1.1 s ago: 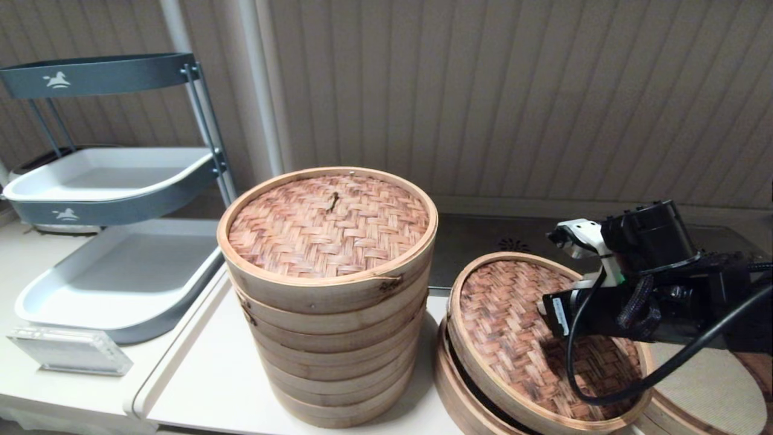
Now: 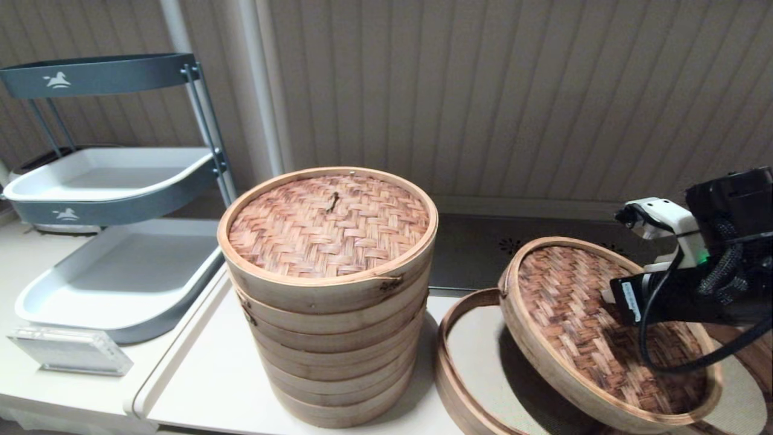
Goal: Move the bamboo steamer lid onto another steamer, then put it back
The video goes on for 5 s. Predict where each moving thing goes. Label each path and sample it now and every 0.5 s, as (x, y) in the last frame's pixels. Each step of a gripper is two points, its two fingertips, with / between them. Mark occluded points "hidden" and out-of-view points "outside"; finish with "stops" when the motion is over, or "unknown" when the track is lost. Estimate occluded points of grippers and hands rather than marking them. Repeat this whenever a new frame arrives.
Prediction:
woven bamboo steamer lid: (610, 334) (649, 339) (688, 345) (720, 355) (731, 364) (730, 363) (726, 363) (720, 361) (715, 361) stops
robot's right gripper: (614, 298)/(618, 297) (669, 294)/(672, 294) (704, 307)/(708, 307) (729, 326)/(733, 326) (737, 344)/(741, 345) (736, 341)/(740, 341) (732, 340)/(735, 340) (726, 338)/(729, 338) (720, 338)/(724, 338) (720, 340)/(723, 340) (705, 339)/(739, 342)

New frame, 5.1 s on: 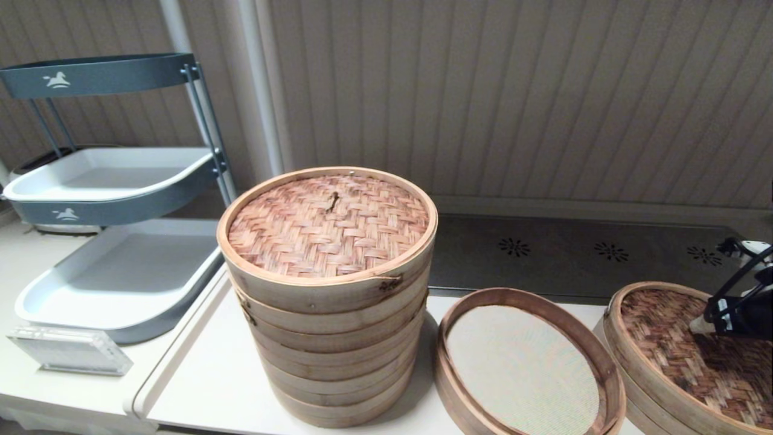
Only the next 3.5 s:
robot's right gripper: (701, 338)/(744, 342) (720, 316)/(772, 321) (762, 348)/(765, 348) outside outside outside outside outside

